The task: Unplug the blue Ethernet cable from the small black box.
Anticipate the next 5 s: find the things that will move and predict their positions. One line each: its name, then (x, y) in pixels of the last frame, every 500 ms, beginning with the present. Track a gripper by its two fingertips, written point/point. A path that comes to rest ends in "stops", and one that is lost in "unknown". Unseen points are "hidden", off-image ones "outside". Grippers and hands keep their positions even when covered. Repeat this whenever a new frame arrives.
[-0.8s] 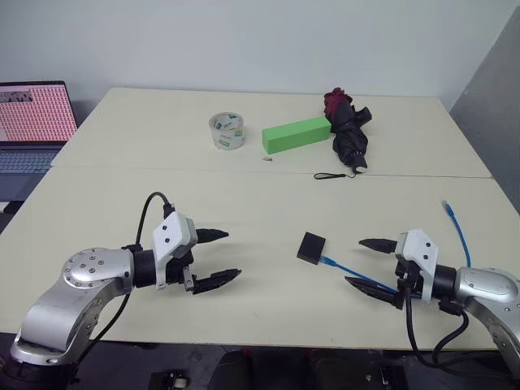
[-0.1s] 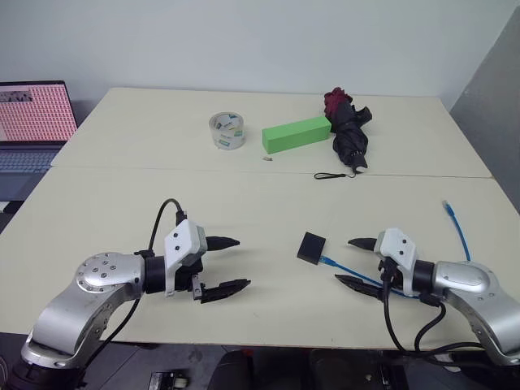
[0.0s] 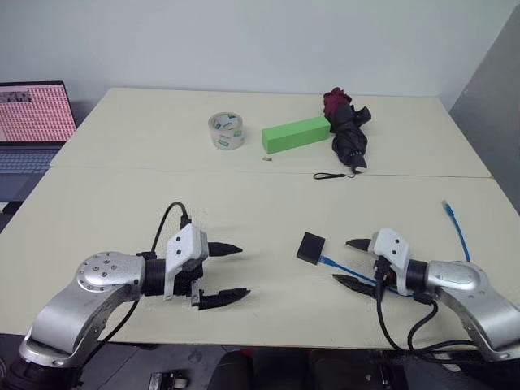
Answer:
small black box: (311, 248) (311, 248) (295, 238) (279, 229) (270, 224) (268, 225) (271, 234) (274, 238) (275, 240) (269, 247) (260, 256)
blue Ethernet cable: (410, 264) (410, 264) (401, 253) (391, 242) (386, 237) (385, 236) (386, 240) (387, 241) (388, 242) (391, 244) (396, 246)
left gripper: (243, 250)/(251, 290) (251, 256)/(259, 297) (259, 238)/(268, 271) (267, 221)/(277, 244) (273, 219)/(277, 230) (273, 222)/(275, 230) (276, 232)/(276, 240) (278, 236)/(278, 244) (278, 238)/(278, 246) (273, 244)/(272, 252) (264, 253)/(263, 262)
right gripper: (345, 243)/(331, 275) (332, 248)/(322, 273) (313, 238)/(308, 256) (294, 229)/(293, 239) (285, 223)/(286, 231) (285, 221)/(287, 233) (294, 225)/(291, 245) (293, 233)/(289, 255) (290, 243)/(288, 255) (296, 248)/(296, 255) (305, 251)/(305, 258)

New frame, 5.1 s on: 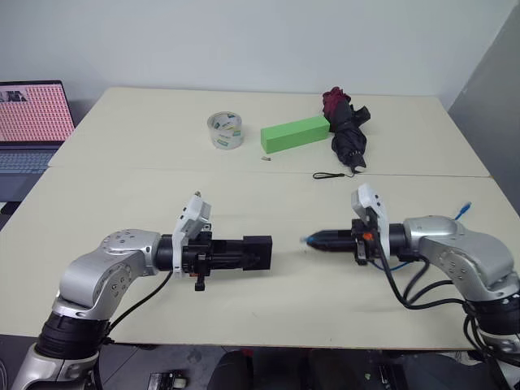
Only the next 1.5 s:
small black box: (258, 253) (235, 230) (213, 206) (198, 193)
blue Ethernet cable: (398, 244) (401, 240) (404, 236) (406, 234)
left gripper: (261, 250)/(260, 258) (237, 227)/(239, 235) (214, 203)/(218, 211) (196, 188)/(208, 201)
right gripper: (307, 237)/(306, 243) (305, 226)/(300, 240) (303, 215)/(293, 238) (304, 209)/(290, 236)

